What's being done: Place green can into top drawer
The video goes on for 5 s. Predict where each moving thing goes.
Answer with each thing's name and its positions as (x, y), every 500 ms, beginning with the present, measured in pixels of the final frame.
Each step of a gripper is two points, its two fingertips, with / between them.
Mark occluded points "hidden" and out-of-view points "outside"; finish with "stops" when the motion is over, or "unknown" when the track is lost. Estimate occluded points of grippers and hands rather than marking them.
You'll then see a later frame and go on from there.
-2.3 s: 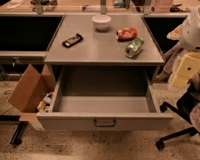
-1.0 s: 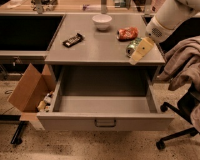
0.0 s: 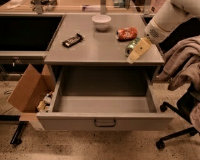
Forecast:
green can: (135, 48) (135, 48) (135, 48) (135, 48) (135, 48) (135, 48) (136, 47) (137, 47) (136, 44) (133, 39) (132, 41)
robot gripper: (130, 62)/(147, 31) (128, 54)/(151, 34) (127, 51)/(154, 39) (125, 50)/(156, 43) (124, 49)/(155, 43) (122, 47)/(154, 43) (123, 48)/(151, 45) (127, 51)/(146, 48) (128, 50)/(142, 44) (128, 47)/(138, 36) (128, 50)/(135, 37)

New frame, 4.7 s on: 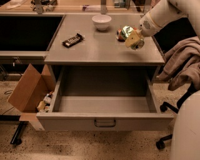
green can: (132, 38) (131, 43) (130, 47) (128, 55) (127, 67) (125, 75) (123, 80) (121, 90) (119, 96) (119, 99) (119, 101)
robot gripper: (128, 46)/(136, 34) (127, 52)/(135, 38) (127, 57)/(134, 43) (126, 65)/(133, 51) (125, 77)/(131, 63) (123, 85)/(129, 71) (121, 89)/(127, 77) (119, 98)/(125, 86) (117, 104)/(123, 93) (117, 107)/(123, 94) (116, 109)/(124, 96)

